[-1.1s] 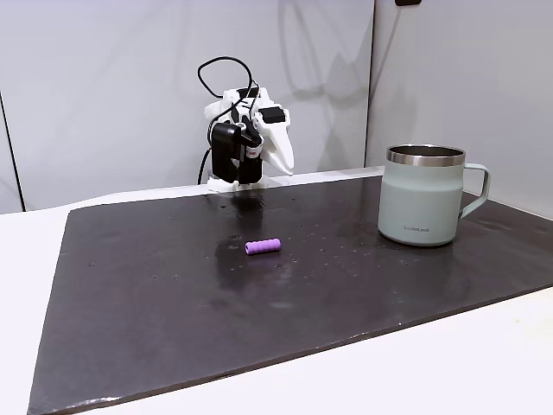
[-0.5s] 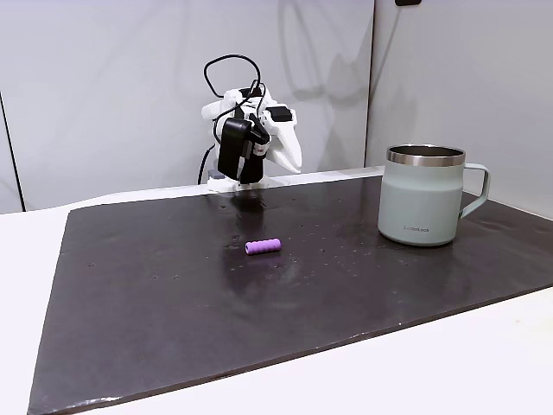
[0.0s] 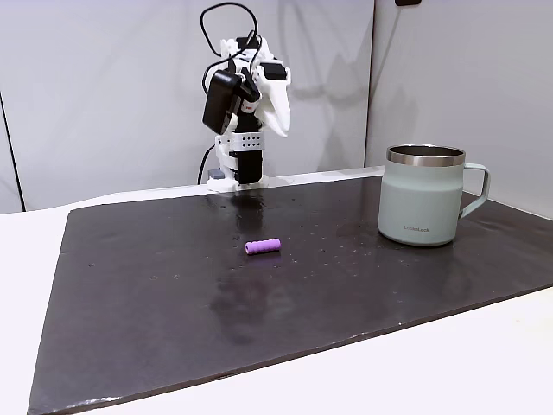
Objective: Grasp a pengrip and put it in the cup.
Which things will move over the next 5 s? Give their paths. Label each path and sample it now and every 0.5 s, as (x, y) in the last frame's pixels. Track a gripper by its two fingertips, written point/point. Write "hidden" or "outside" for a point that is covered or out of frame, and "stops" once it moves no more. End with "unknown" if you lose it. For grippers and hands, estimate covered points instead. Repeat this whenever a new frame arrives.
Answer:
purple pen grip: (263, 246) (263, 246) (263, 246) (263, 246) (263, 246) (261, 244) (259, 191) (272, 123) (332, 97) (399, 101) (414, 108)
white robot gripper: (286, 131)/(284, 137) (274, 107)/(265, 122) (271, 148)/(259, 153) (268, 202)/(256, 196) (260, 251)/(249, 236) (258, 254)/(250, 243) (253, 195)/(249, 190) (266, 124)/(262, 121) (328, 97)/(322, 97) (398, 101)/(389, 103) (414, 109)/(404, 111)

